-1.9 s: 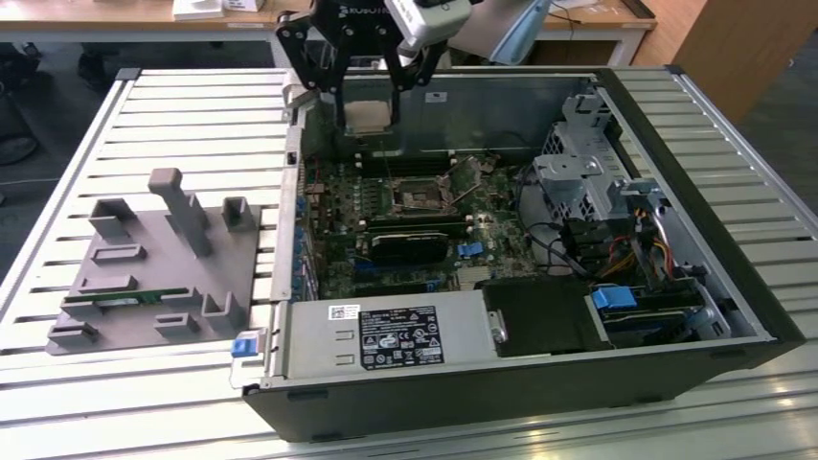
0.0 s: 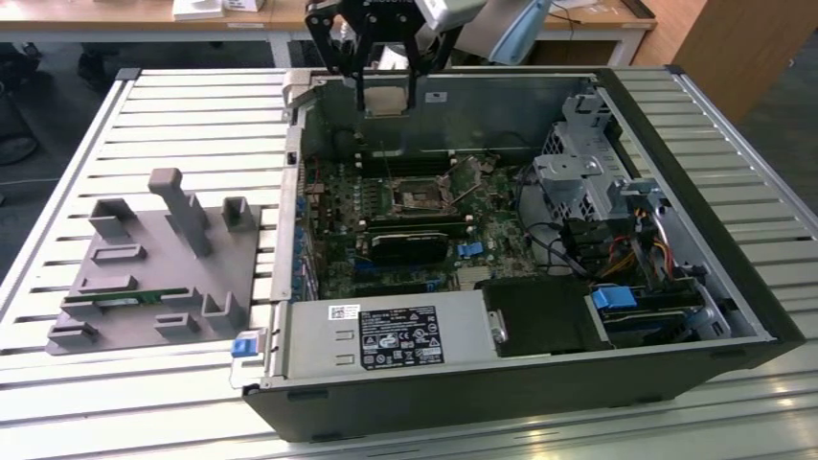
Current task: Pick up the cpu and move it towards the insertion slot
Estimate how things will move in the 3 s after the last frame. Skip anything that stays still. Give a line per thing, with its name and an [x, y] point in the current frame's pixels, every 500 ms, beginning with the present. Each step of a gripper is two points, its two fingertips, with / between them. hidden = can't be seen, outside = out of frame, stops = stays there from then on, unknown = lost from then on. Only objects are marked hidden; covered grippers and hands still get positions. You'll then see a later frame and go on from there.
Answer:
silver CPU chip: [385, 101] [392, 97] [398, 92] [405, 88] [412, 85] [418, 83] [424, 80]
gripper: [407, 102]/[364, 103] [413, 98]/[371, 99] [419, 94]/[378, 95] [425, 90]/[385, 92] [431, 87]/[391, 88] [437, 83]/[398, 84] [443, 81]/[404, 82]

